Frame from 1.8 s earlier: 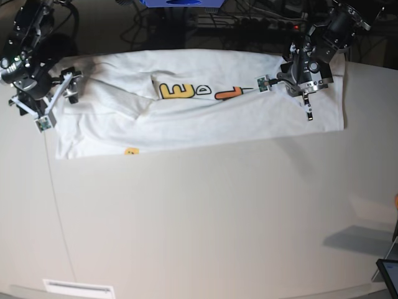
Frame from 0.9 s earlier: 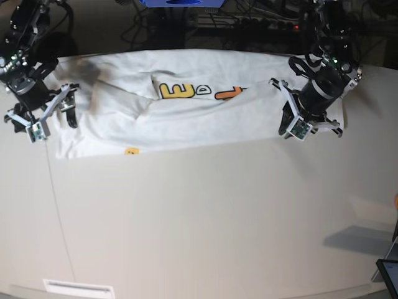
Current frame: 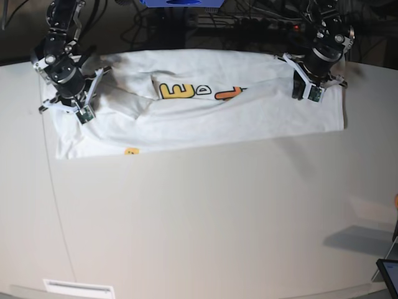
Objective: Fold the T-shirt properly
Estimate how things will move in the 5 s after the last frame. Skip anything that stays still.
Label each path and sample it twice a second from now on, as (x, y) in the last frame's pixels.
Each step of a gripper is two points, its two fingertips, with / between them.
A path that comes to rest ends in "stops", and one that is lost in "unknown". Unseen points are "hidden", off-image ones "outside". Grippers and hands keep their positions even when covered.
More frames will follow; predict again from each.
white printed T-shirt: (196, 100) (192, 122) (180, 133) (174, 128) (172, 126) stops
robot's left gripper: (296, 95)/(293, 94) (292, 126)/(289, 125) (272, 132)/(270, 130) (273, 123)/(271, 121) (290, 130)/(287, 129) (346, 122)/(342, 122) (366, 116)/(344, 115) (350, 111)/(328, 112) (334, 117)/(313, 119) (311, 126)/(288, 124) (301, 122)/(297, 122)
robot's right gripper: (88, 113)/(87, 114) (90, 128)/(89, 128) (73, 136)/(72, 136) (67, 135)/(66, 136) (64, 134)/(63, 135) (65, 134)/(65, 134) (66, 132)/(65, 133) (66, 129)/(65, 129) stops

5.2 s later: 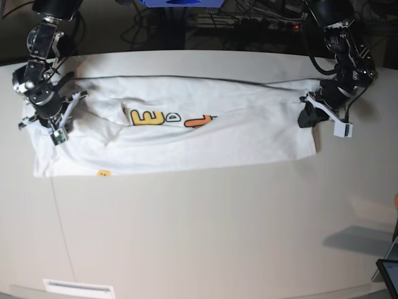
white printed T-shirt: (171, 125) (167, 124) (156, 124) (142, 124) (137, 124) (135, 123) stops
robot's left gripper: (300, 121)/(299, 121) (292, 124)/(290, 123) (253, 124)/(251, 122) (200, 127)/(198, 125) (177, 122)/(176, 120) (172, 130)/(170, 128) (169, 129)/(166, 126) (135, 137)/(125, 125) (169, 149)/(169, 149) (196, 145)/(196, 145) (214, 158)/(214, 158)

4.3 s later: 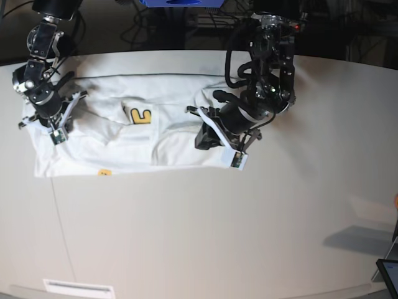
robot's left gripper: (193, 140)/(193, 140) (198, 154)/(198, 153) (216, 154)/(216, 154) (173, 139)/(173, 139) (142, 117)/(142, 117) (145, 128)/(145, 128) (174, 111)/(174, 111) (179, 100)/(179, 100) (179, 112)/(179, 112) (215, 113)/(215, 113) (224, 118)/(224, 118)

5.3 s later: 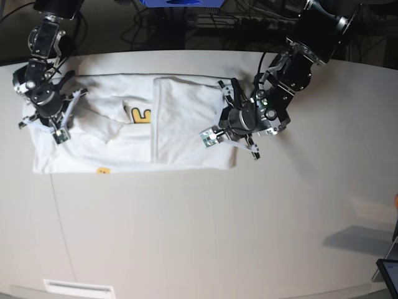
white printed T-shirt: (133, 123) (135, 122) (137, 121) (139, 121) (139, 121) (139, 121) (139, 121) (139, 121) (142, 120) (146, 119) (137, 124)
robot's left gripper: (224, 118)/(224, 118) (252, 141)/(252, 141) (296, 118)/(296, 118) (290, 121)/(290, 121) (287, 120)/(287, 120) (287, 120)/(287, 120) (287, 120)/(287, 120) (262, 120)/(262, 120) (260, 120)/(260, 120) (249, 118)/(249, 118) (222, 119)/(222, 119)
robot's right gripper: (64, 128)/(63, 128) (50, 151)/(49, 151) (18, 141)/(17, 142) outside (15, 136)/outside (22, 132)/(9, 123) (45, 132)/(32, 124) (56, 125)/(42, 119) (69, 124)/(59, 121) (68, 119)/(66, 119) (59, 131)/(57, 130)

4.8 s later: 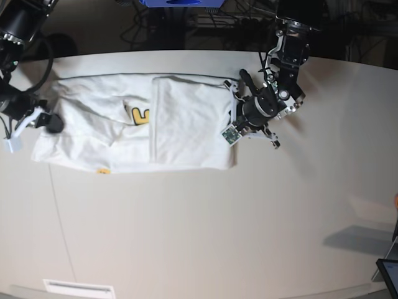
white printed T-shirt: (140, 122) (133, 126) (130, 131) (126, 136) (124, 137) (126, 135) (126, 134) (131, 137) (136, 140) (139, 140) (140, 139)
robot's left gripper: (230, 116)/(230, 116) (219, 120)/(219, 120) (194, 121)/(194, 121) (184, 128)/(184, 128) (177, 129)/(177, 129) (169, 125)/(169, 124) (254, 136)/(254, 136) (277, 123)/(277, 123) (281, 123)/(281, 123) stops
robot's right gripper: (60, 129)/(58, 129) (53, 134)/(51, 134) (70, 141)/(68, 142) (89, 147)/(87, 147) (106, 147)/(104, 147) (121, 147)/(119, 147) (124, 145)/(122, 146) (132, 144)/(130, 145) (148, 148)/(145, 149) (155, 146)/(152, 148) (171, 141)/(155, 149)

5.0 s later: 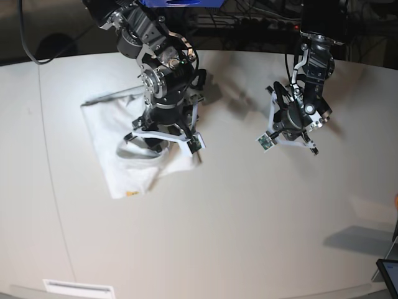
robot's left gripper: (282, 124)/(282, 124) (285, 129)/(285, 129) (323, 126)/(323, 126) stops
robot's right gripper: (171, 141)/(155, 149) (167, 155)/(133, 166) (86, 159)/(86, 159) (111, 143)/(110, 143) (143, 146)/(143, 146) (162, 148)/(162, 148) (188, 145)/(187, 145) (155, 163)/(155, 163) (157, 117)/(157, 117) (172, 88)/(172, 88) (176, 121)/(175, 121)

